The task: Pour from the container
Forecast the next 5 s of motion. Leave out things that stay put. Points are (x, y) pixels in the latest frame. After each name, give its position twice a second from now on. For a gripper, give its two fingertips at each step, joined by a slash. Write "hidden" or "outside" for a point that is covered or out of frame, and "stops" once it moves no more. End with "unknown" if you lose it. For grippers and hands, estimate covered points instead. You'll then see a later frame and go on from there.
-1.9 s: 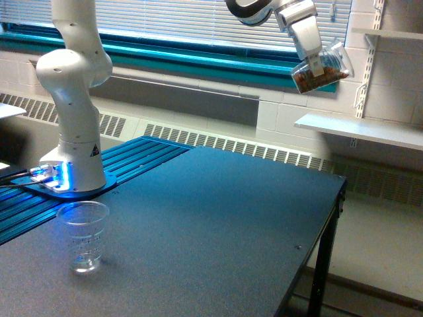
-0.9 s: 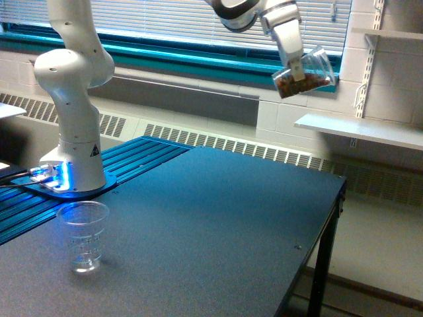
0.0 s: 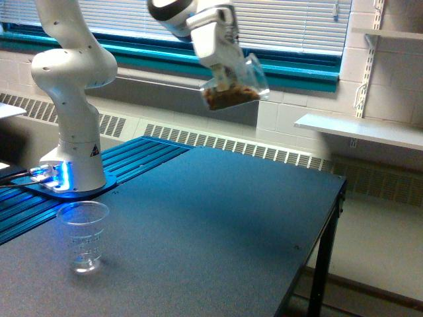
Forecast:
clear plastic beaker: (236, 85) (193, 95) (157, 106) (129, 117) (107, 129) (93, 140) (79, 147) (67, 154) (68, 163) (76, 169) (76, 173)
brown almonds: (229, 97) (184, 107) (149, 118) (122, 128) (102, 139) (90, 150) (76, 156) (63, 161) (63, 168) (74, 175) (75, 179)
gripper: (231, 98)/(232, 98) (185, 108)/(188, 108) (147, 119)/(150, 119) (114, 131)/(117, 131) (94, 140)/(98, 140) (82, 151)/(86, 152) (69, 156)/(73, 156) (55, 160)/(59, 160) (55, 167)/(59, 167) (65, 172)/(69, 172) (66, 176)/(69, 176)

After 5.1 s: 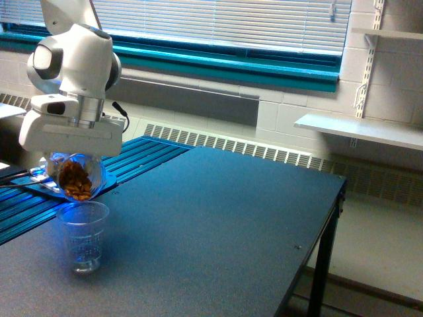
clear plastic beaker: (76, 174) (72, 181) (75, 180) (76, 179) (73, 179) (72, 177) (69, 176) (65, 178) stops
brown almonds: (75, 180) (71, 193) (75, 196) (77, 199) (74, 202) (72, 204) (72, 207) (70, 213) (70, 219) (73, 226) (75, 232)
gripper: (65, 177)/(69, 177) (61, 182)/(65, 182) (64, 182)/(68, 182) (64, 181)/(68, 181) (61, 180)/(65, 180) (60, 178)/(64, 178) (57, 177)/(61, 178) (53, 177)/(57, 178) stops

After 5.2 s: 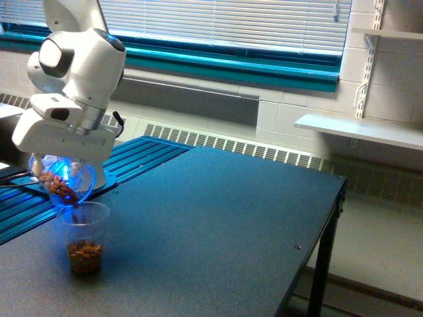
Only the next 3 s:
brown almonds: (76, 234) (79, 242) (83, 248) (85, 253) stops

